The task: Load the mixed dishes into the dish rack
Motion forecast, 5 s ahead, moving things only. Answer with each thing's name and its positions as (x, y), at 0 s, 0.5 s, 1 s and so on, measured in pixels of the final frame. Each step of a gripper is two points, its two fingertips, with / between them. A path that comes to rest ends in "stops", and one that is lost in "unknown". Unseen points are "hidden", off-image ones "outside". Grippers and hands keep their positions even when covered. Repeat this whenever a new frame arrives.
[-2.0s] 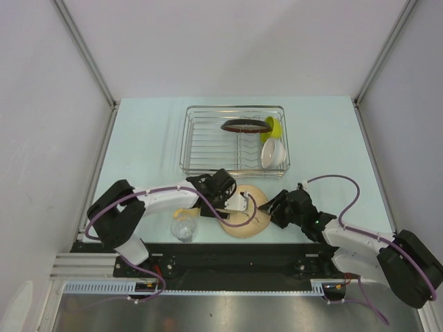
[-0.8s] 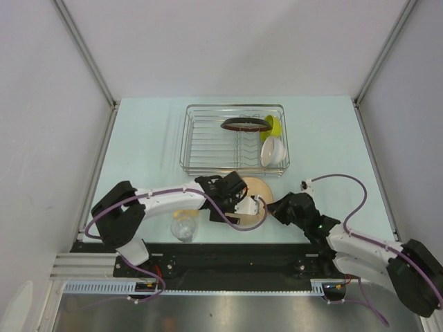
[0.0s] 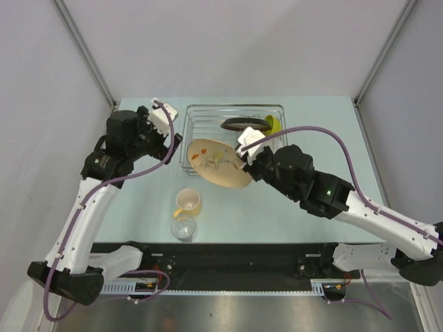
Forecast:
beige floral plate: (219, 163) (243, 116) (243, 139) (245, 146) (245, 143) (245, 143) (245, 153) (244, 149) stops
robot's left gripper: (155, 128)/(177, 146) (155, 133)/(176, 147) (157, 131)/(179, 144) (158, 131)/(179, 144) (159, 134)/(180, 146) (159, 133)/(180, 146) (159, 136)/(180, 148) (160, 138)/(180, 150) (160, 139)/(180, 151) (155, 147)/(175, 162) (152, 171)/(170, 187)
robot's right gripper: (239, 151)/(239, 151) (256, 111)/(256, 111) (253, 130)/(253, 130) (255, 136)/(255, 136) (256, 133)/(256, 133) (256, 134)/(256, 134) (254, 139)/(254, 139) (253, 135)/(254, 133) (255, 136)/(269, 114) (237, 140)/(256, 123) (198, 187)/(214, 175)

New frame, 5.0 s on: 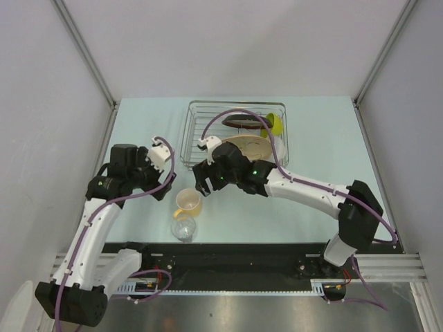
yellow mug: (188, 203) (188, 203) (191, 202) (193, 201) (200, 173) (197, 145) (195, 140) (190, 140) (187, 142) stops
clear drinking glass: (183, 228) (183, 228) (183, 228) (202, 271) (208, 284) stops
robot's left gripper: (152, 171)/(170, 187) (144, 171)/(164, 184) (142, 162)/(163, 174) (144, 156)/(165, 166) (149, 144)/(168, 153) (172, 142)/(178, 144) (175, 146)/(177, 152) (180, 150)/(182, 158) (185, 146)/(191, 159) stops
robot's right gripper: (198, 187)/(214, 175) (191, 195)/(205, 185) (199, 198)/(204, 194) (202, 193)/(202, 193) (211, 176)/(211, 176) (206, 146)/(206, 146) (200, 141)/(200, 141) (196, 143)/(196, 143) (192, 146)/(192, 146) (188, 151)/(188, 151) (187, 151)/(187, 151)

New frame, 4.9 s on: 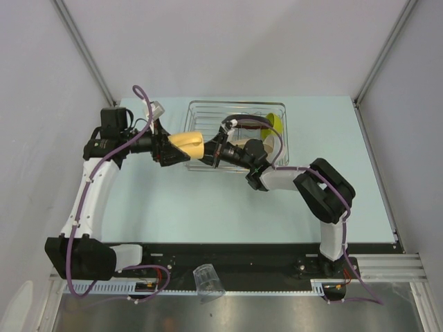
yellow mug: (186, 145) (187, 148) (189, 132) (195, 121) (206, 117) (204, 124) (203, 128) (203, 128) stops
robot's left gripper: (184, 146)/(190, 157) (184, 149)/(191, 159) (170, 129)/(180, 138) (180, 110)/(195, 118) (190, 115)/(204, 128) (190, 123)/(203, 136) (191, 124)/(204, 138) (191, 117)/(206, 133) (189, 106)/(205, 122) (182, 111)/(200, 124) (172, 142)/(191, 153)
robot's right gripper: (188, 151)/(188, 151) (189, 145)/(188, 153) (210, 118)/(212, 129) (255, 104)/(260, 106) (268, 121)/(274, 126) (273, 125)/(277, 130) (273, 131)/(277, 136) (271, 135)/(275, 141) (268, 137)/(272, 142) (251, 153)/(264, 153) (238, 178)/(258, 174)

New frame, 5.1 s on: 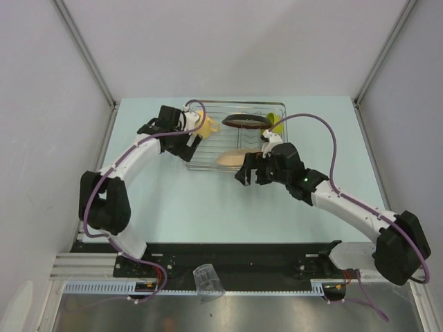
beige floral plate: (244, 158) (244, 157) (244, 148) stops
clear drinking glass: (208, 284) (208, 284) (208, 284) (208, 284) (208, 284) (208, 284) (209, 284) (214, 290) (212, 287) (204, 268) (194, 250)
robot's left gripper: (172, 146)/(191, 157) (170, 145)/(190, 155) (170, 146)/(190, 156) (169, 146)/(188, 156) (159, 141)/(180, 155) (157, 161)/(176, 174) (154, 161)/(175, 175) (149, 160)/(170, 174) (145, 156)/(167, 169) (141, 155)/(164, 168) (144, 158)/(166, 170)
robot's right gripper: (236, 176)/(256, 172) (237, 158)/(256, 158) (240, 139)/(258, 142) (239, 141)/(259, 141) (238, 216)/(256, 205) (244, 277)/(258, 251) (229, 288)/(238, 260) (219, 296)/(225, 266) (215, 296)/(219, 267) (209, 264)/(216, 246) (199, 243)/(208, 227)

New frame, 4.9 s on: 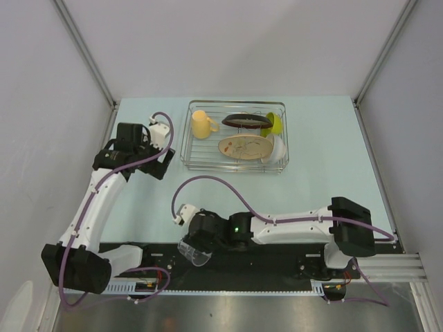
clear drinking glass: (195, 251) (191, 248) (185, 244) (188, 210) (185, 187) (181, 175) (179, 168) (180, 163) (183, 161) (180, 155) (183, 139)
robot's left gripper: (144, 158)/(166, 170) (143, 157)/(165, 169) (143, 155)/(165, 167) (135, 136)/(158, 145) (166, 147)/(174, 151) (171, 145)/(173, 149) (178, 156)/(180, 160) (179, 157)/(180, 162) (179, 157)/(180, 162) (175, 154)/(178, 158) (171, 139)/(184, 145)
robot's right gripper: (201, 246)/(209, 230) (199, 238)/(204, 229) (197, 237)/(197, 237) (203, 215)/(203, 215) (198, 188)/(198, 188) (196, 184)/(196, 184) (192, 175)/(192, 175) (191, 168)/(191, 168) (190, 169)/(190, 170) (201, 167)/(203, 171) (243, 166)/(248, 159)

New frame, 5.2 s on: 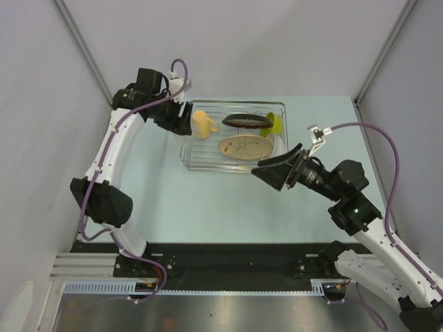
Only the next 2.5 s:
clear drinking glass: (186, 131) (193, 132) (197, 137) (198, 144) stops
robot's left gripper: (176, 126)/(191, 133) (190, 126)/(204, 134) (194, 131)/(207, 139) (195, 142)/(208, 150) (196, 142)/(209, 150) (190, 133)/(208, 144)
robot's right gripper: (253, 169)/(259, 162) (267, 169)/(274, 163) (272, 163)/(281, 159) (274, 163)/(282, 160) (274, 164)/(282, 161) (273, 164)/(283, 163)

